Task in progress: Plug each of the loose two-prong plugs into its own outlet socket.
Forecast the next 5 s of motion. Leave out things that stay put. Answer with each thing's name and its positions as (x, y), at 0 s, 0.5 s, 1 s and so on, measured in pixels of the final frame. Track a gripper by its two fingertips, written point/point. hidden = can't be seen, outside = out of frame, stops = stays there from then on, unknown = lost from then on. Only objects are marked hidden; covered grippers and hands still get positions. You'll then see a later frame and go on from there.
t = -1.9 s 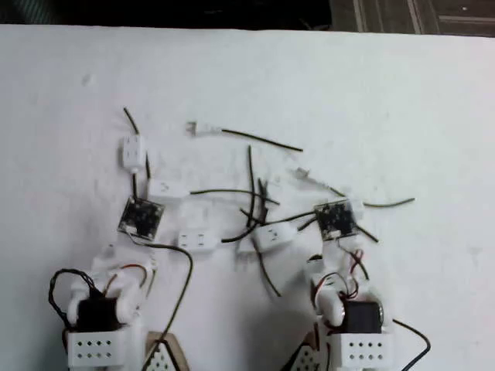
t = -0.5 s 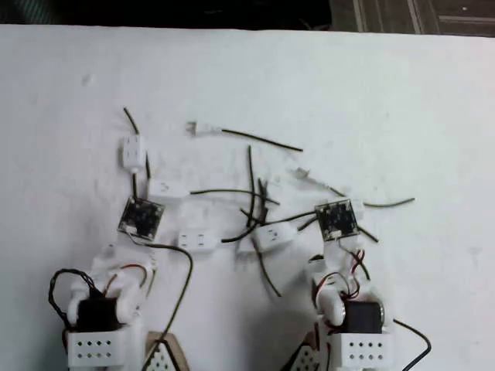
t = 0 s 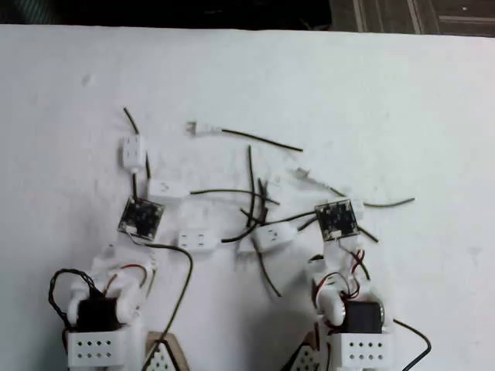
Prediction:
white corded outlet socket: (277, 235) (277, 235) (277, 235) (277, 235) (277, 235) (277, 235) (277, 235) (274, 231) (249, 202) (170, 161) (99, 170)
white corded outlet socket: (342, 209) (342, 209) (342, 209) (342, 209) (342, 209) (342, 209) (342, 209) (340, 212) (317, 185) (236, 134) (157, 130)
left gripper: (135, 249)/(129, 247) (117, 232)/(111, 230) (101, 199)/(95, 196) (108, 209)/(102, 205) (137, 205)/(131, 200) (217, 209)/(196, 181) (267, 235)/(256, 201) (274, 237)/(268, 211) (251, 210)/(244, 191) (177, 175)/(164, 157) (110, 185)/(92, 166)
right gripper: (325, 251)/(331, 250) (319, 251)/(325, 250) (341, 241)/(347, 240) (345, 219)/(351, 216) (352, 220)/(358, 217) (371, 226)/(378, 225) (386, 230)/(392, 230) (387, 233)/(393, 232) (386, 234)/(392, 234) (384, 235)/(390, 234) (379, 235)/(385, 234)

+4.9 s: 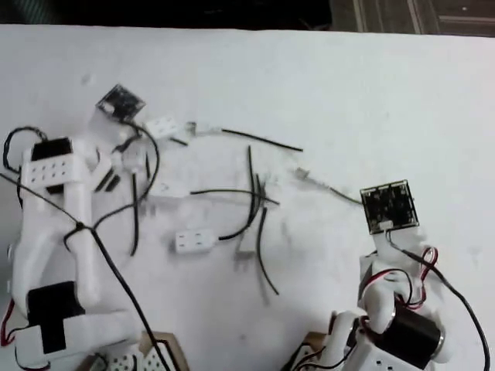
white corded outlet socket: (198, 240) (198, 240) (198, 240) (198, 240) (198, 240) (198, 240) (198, 240) (198, 240) (198, 240) (200, 235) (202, 229)
white corded outlet socket: (170, 191) (170, 191) (170, 191) (155, 174) (126, 160) (103, 162) (108, 169) stops
white corded outlet socket: (100, 165) (94, 192) (97, 202) hidden hidden hidden (97, 205) stops
white corded outlet socket: (160, 128) (145, 140) (137, 134) (135, 133) (131, 130) (128, 127) (135, 133) stops
white corded outlet socket: (134, 156) (134, 156) (134, 156) (130, 154) (119, 148) (107, 142) stops
left gripper: (111, 181)/(95, 163) (105, 202)/(81, 175) (161, 200)/(133, 172) (159, 186)/(138, 163) (131, 173)/(117, 156) (125, 186)/(111, 165) (168, 225)/(150, 189) (187, 250)/(176, 215) (192, 251)/(184, 226) (193, 242)/(181, 218) (194, 232)/(177, 206)

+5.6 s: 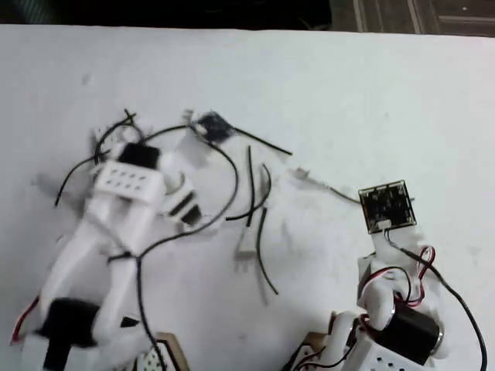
white two-prong plug with black cord: (340, 192) (340, 192) (340, 192) (340, 192) (340, 192) (340, 191) (340, 189) (340, 189) (341, 192) (346, 193) (344, 175)
left gripper: (195, 220)/(172, 192) (155, 229)/(139, 215) (114, 238)/(107, 238) stops
right gripper: (377, 235)/(384, 234) (340, 230)/(346, 227) (302, 224)/(309, 220) (316, 186)/(322, 183) (320, 178)/(333, 180) (321, 176)/(340, 185) (319, 174)/(336, 188) (320, 175)/(334, 187) (319, 176)/(329, 186) (314, 180)/(322, 187) (325, 179)/(333, 184)

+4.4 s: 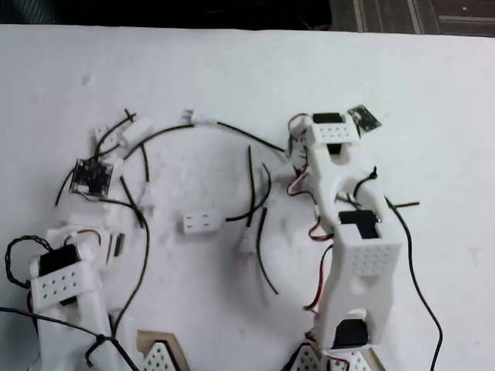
white two-prong plug with black cord: (346, 197) (345, 176) (340, 172) (333, 171) (329, 170) (329, 170) (328, 171) (320, 182) (306, 198) (301, 200) (300, 195)
right gripper: (312, 180)/(319, 188) (323, 178)/(330, 184) (331, 183)/(343, 185) (330, 193)/(348, 192) (326, 202)/(352, 196) (320, 209)/(352, 199) (317, 217)/(349, 205) (318, 231)/(347, 213) (315, 250)/(340, 225) (312, 255)/(333, 229) (312, 249)/(329, 230)

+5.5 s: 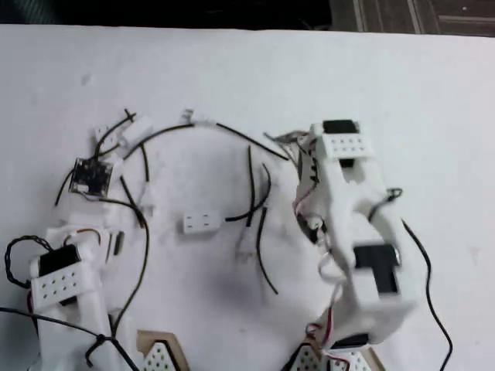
white corded outlet socket: (204, 222) (204, 222) (204, 222) (204, 222) (204, 222) (204, 222) (205, 220) (207, 209) (211, 209) (213, 219) (213, 219)
white two-prong plug with black cord: (299, 183) (258, 154) (216, 156) (217, 162) (288, 159) (335, 158) (342, 159) (341, 161) (341, 162) (313, 168) (257, 175)
left gripper: (116, 240)/(108, 240) (111, 238)/(103, 238) (95, 235)/(87, 236) (104, 236)/(95, 234) (146, 241)/(133, 223) (180, 243)/(166, 212) (198, 237)/(188, 202) (206, 222)/(197, 201) (216, 220)/(197, 196) (183, 214)/(152, 192) (127, 207)/(90, 198)
right gripper: (315, 235)/(324, 227) (264, 208)/(273, 204) (209, 208)/(219, 205) (204, 206)/(214, 204) (260, 200)/(273, 200) (297, 197)/(311, 199) (302, 199)/(316, 201) (302, 202)/(316, 204) (302, 204)/(316, 206) (280, 207)/(295, 207) (236, 212)/(250, 208)

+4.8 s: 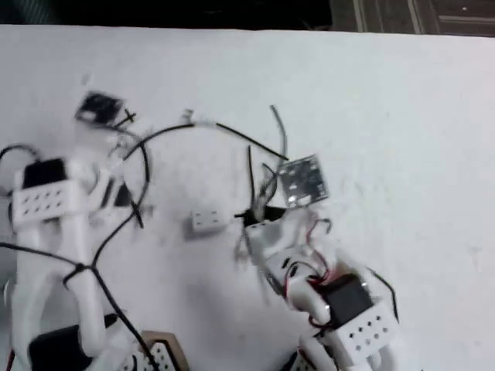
white corded outlet socket: (213, 219) (213, 219) (213, 219) (213, 219) (213, 219) (215, 216) (225, 201) (234, 179) (234, 192) (233, 203) (234, 204)
white two-prong plug with black cord: (271, 175) (235, 174) (229, 167) (275, 149) (327, 137) (346, 136) (346, 136) (346, 136) (349, 137) (348, 138) (343, 139)
left gripper: (129, 199)/(92, 188) (123, 218)/(87, 212) (131, 230)/(96, 221) (161, 228)/(132, 205) (193, 230)/(179, 197) (206, 231)/(198, 199) (222, 217)/(211, 195) (234, 196)/(222, 177) (233, 205)/(222, 187) (220, 210)/(202, 184) (202, 202)/(176, 172)
right gripper: (248, 212)/(263, 208) (217, 213)/(232, 208) (213, 205)/(227, 200) (253, 183)/(267, 182) (297, 169)/(311, 170) (312, 167)/(327, 169) (312, 167)/(327, 169) (312, 167)/(327, 169) (315, 167)/(330, 169) (314, 169)/(329, 171) (310, 172)/(325, 173)

